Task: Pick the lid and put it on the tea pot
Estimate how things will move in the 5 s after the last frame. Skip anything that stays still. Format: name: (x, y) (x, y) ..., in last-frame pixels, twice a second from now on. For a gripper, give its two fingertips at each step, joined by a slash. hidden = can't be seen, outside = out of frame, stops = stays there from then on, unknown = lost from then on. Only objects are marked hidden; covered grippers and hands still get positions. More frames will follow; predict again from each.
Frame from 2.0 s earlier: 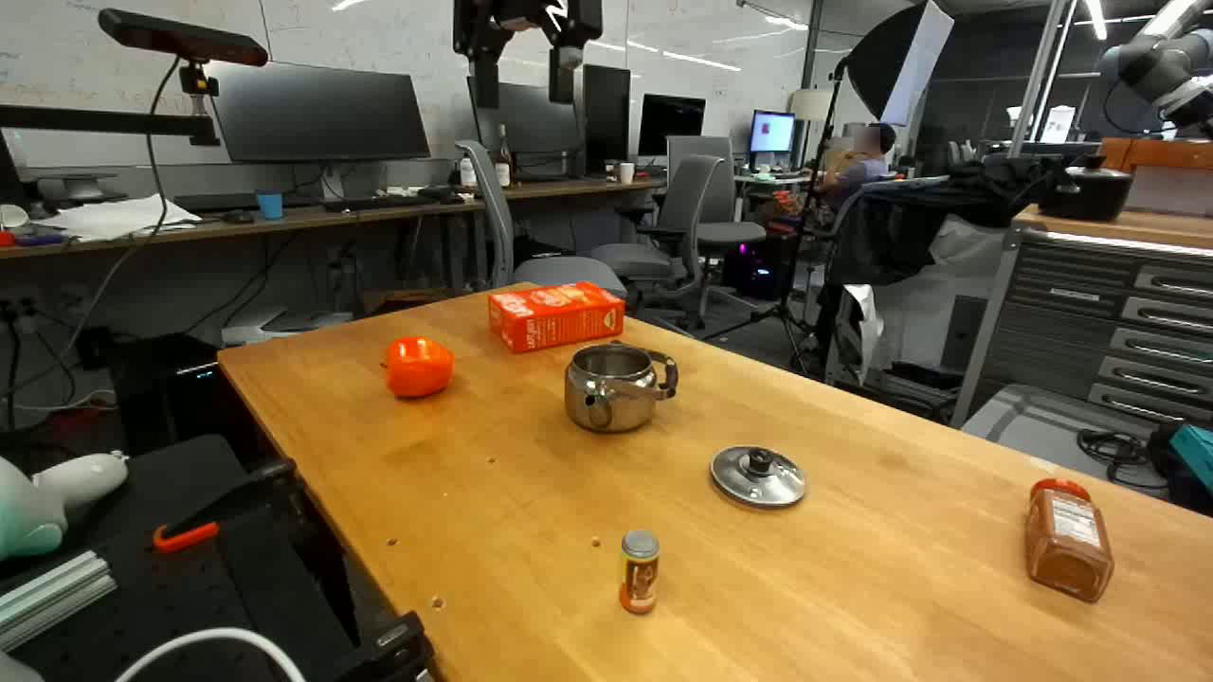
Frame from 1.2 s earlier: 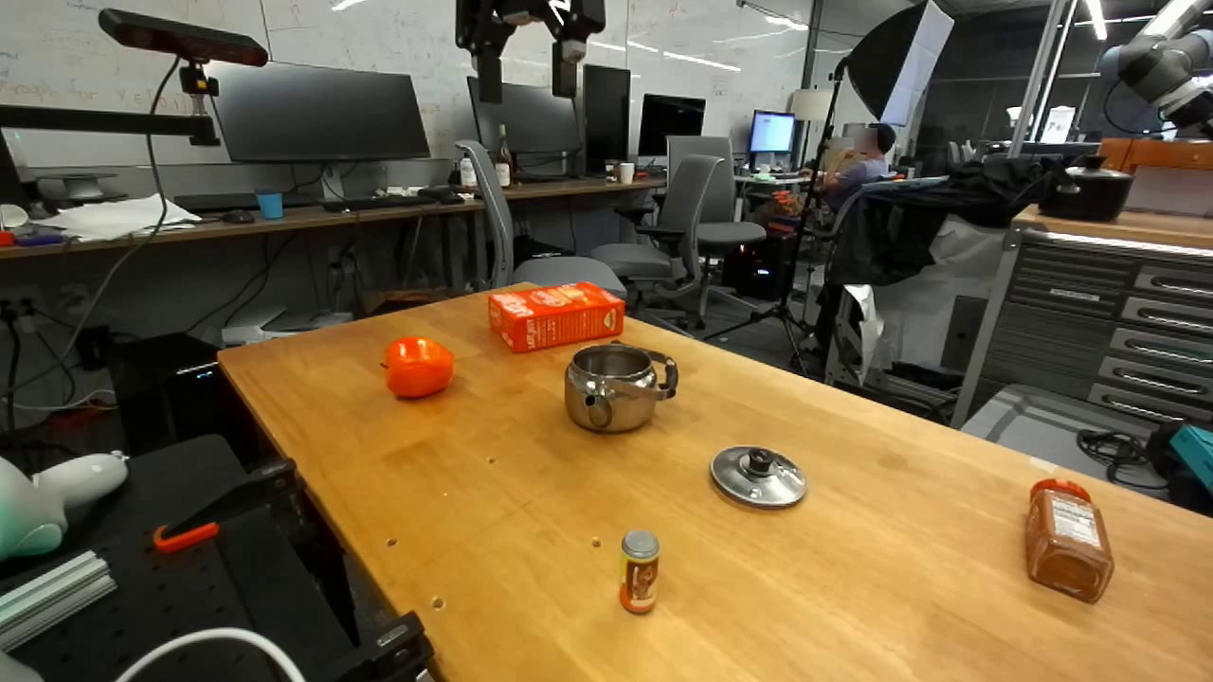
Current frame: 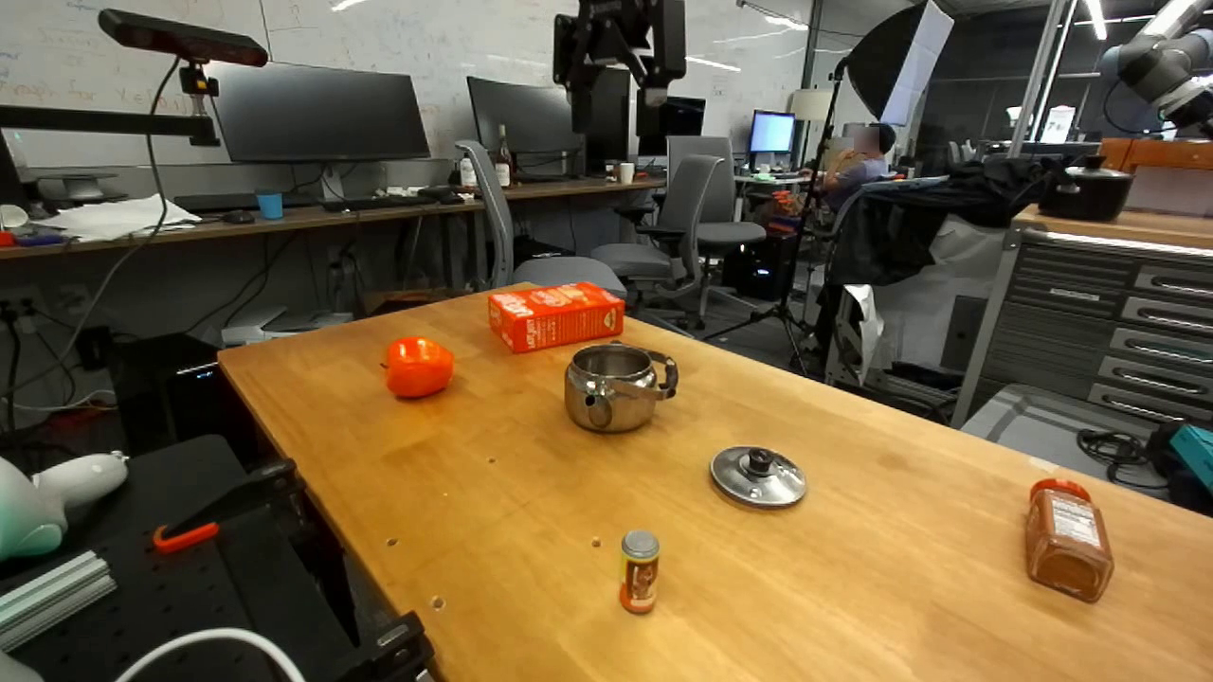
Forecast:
gripper: (647, 135)/(586, 133) (702, 187)/(646, 178) (729, 237)/(676, 219) (749, 285)/(697, 262) (757, 329)/(706, 301) (768, 357)/(721, 326) (785, 389)/(740, 355) (791, 415)/(746, 379) (782, 435)/(739, 398) (778, 423)/(738, 385) (778, 420)/(739, 382)

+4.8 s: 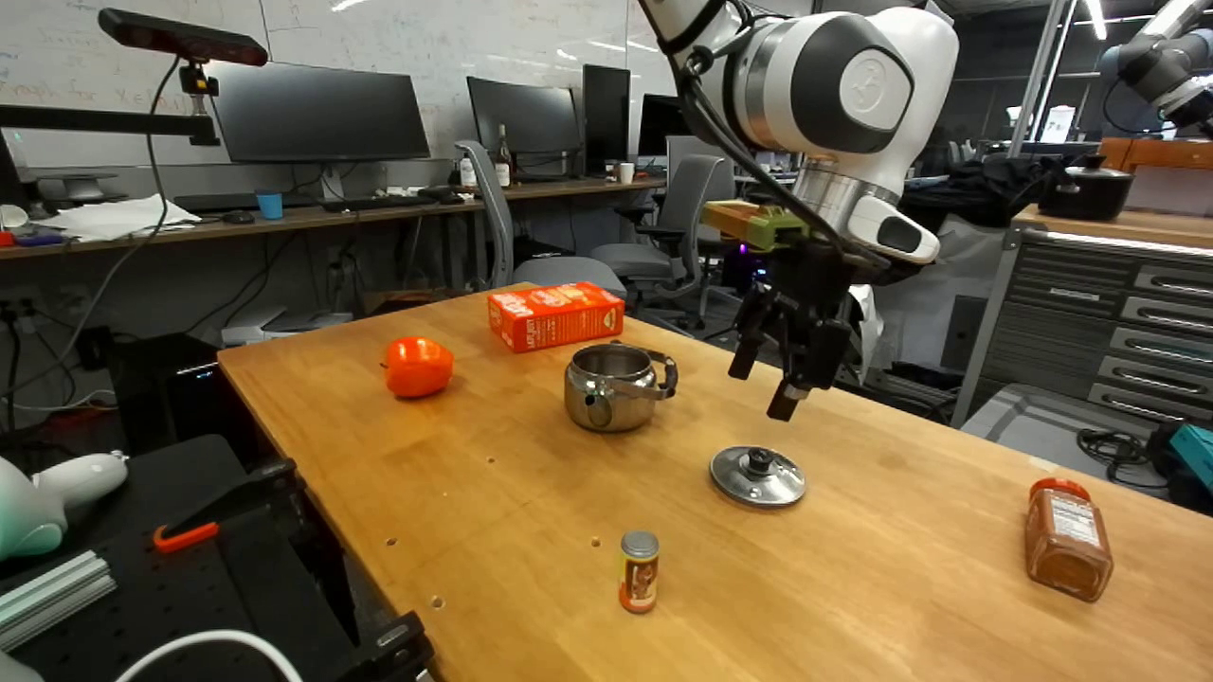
round metal lid with black knob: (758, 475) (758, 475) (758, 475) (758, 475) (758, 475) (758, 475) (756, 474) (747, 469) (732, 457) (734, 442) (741, 416)
gripper: (778, 420)/(739, 382) (777, 422)/(738, 384) (774, 441)/(736, 400) (784, 471)/(746, 427) (787, 483)/(749, 438) (772, 482)/(752, 459) (769, 475)/(756, 461) (755, 466)/(743, 452) (740, 455)/(728, 442) (742, 439)/(732, 426) (750, 416)/(740, 403)

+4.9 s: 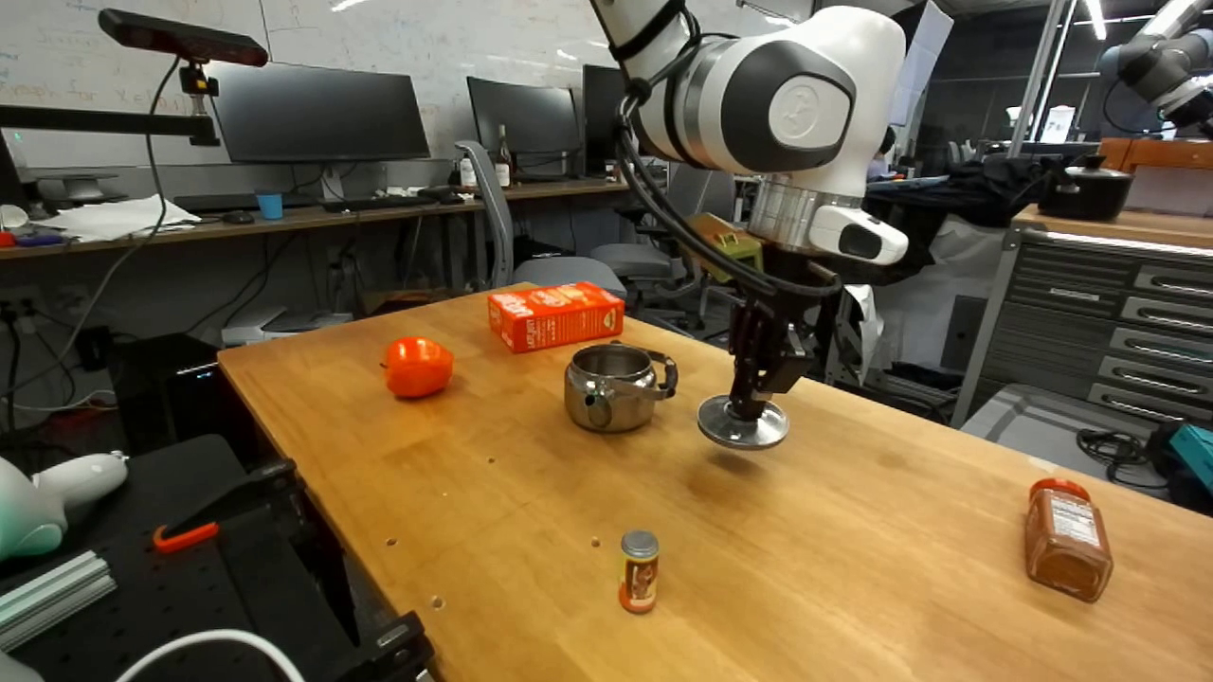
round metal lid with black knob: (743, 421) (730, 389) (709, 361) (670, 351) (638, 358) (613, 364) (592, 361) (589, 340) (597, 333) (605, 336) (606, 358)
gripper: (749, 420)/(739, 407) (741, 385)/(732, 373) (719, 358)/(711, 348) (675, 343)/(667, 334) (647, 358)/(639, 350) (622, 360)/(613, 353) (596, 354)/(587, 346) (597, 333)/(588, 325) (600, 317)/(591, 309) (614, 333)/(605, 325) (613, 351)/(605, 343)

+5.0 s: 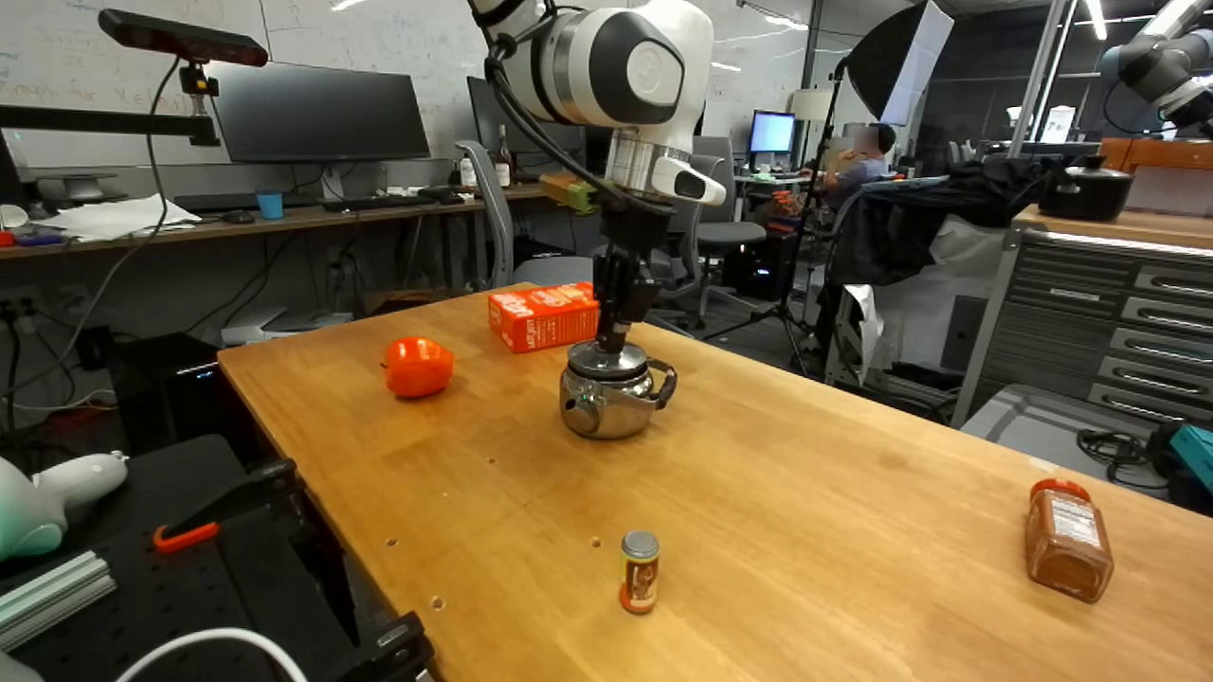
round metal lid with black knob: (606, 358) (617, 366) (628, 373) (638, 381) (643, 393) (644, 403) stops
stainless steel teapot: (612, 394) (622, 404) (632, 413) (641, 421) (645, 426) (648, 435) (652, 439) stops
gripper: (613, 351)/(605, 343) (620, 354)/(611, 346) (641, 369)/(630, 359) (645, 376)/(632, 365) (652, 391)/(640, 378) (655, 408)/(636, 385) (662, 426)/(622, 380) (653, 418)/(611, 374) (635, 396)/(588, 357) (648, 379)/(585, 363) (651, 343)/(572, 337)

